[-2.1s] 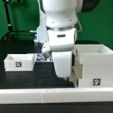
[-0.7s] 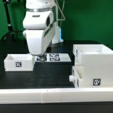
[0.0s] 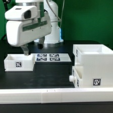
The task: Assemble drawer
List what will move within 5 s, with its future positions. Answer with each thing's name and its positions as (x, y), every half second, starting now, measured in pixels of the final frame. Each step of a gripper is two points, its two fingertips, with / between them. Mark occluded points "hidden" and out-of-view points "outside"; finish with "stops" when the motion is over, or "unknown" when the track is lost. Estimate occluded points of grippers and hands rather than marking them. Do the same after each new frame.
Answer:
white drawer with knob: (19, 62) (19, 62) (19, 62) (19, 62) (19, 62) (19, 62) (20, 62) (22, 61) (25, 58) (28, 56) (29, 57)
gripper: (30, 55)/(40, 50) (24, 54)/(39, 50) (23, 57)/(40, 56) (22, 60)/(39, 60) (22, 62)/(38, 62) (24, 64)/(41, 63) (31, 64)/(34, 64) (32, 64)/(33, 64) (39, 57)/(40, 56) (38, 57)/(39, 56) (35, 55)/(36, 55)

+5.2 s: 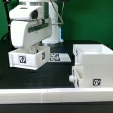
white drawer with knob: (30, 57) (38, 58) (43, 60) (52, 63) (60, 66) (64, 66) (66, 67) (66, 67) (68, 67) (70, 67) (71, 67)
gripper: (35, 55)/(35, 55) (36, 55)/(36, 55) (37, 57)/(37, 56) (49, 59)/(49, 59) (53, 63)/(53, 62) (57, 63)/(57, 63) (59, 64)/(59, 63) (60, 64)/(60, 64) (60, 64)/(60, 64) (61, 64)/(61, 64) (64, 64)/(64, 64)

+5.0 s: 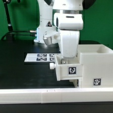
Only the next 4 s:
white drawer with knob: (71, 67) (71, 67) (71, 67) (71, 67) (71, 67) (73, 67) (84, 67) (90, 67) (89, 67)
gripper: (64, 64)/(64, 64) (62, 57)/(61, 54) (49, 51)/(49, 46) (46, 60)/(45, 53) (39, 67)/(38, 58) (41, 69)/(40, 60) (61, 68)/(61, 59) (67, 67)/(68, 59) (51, 65)/(55, 57)

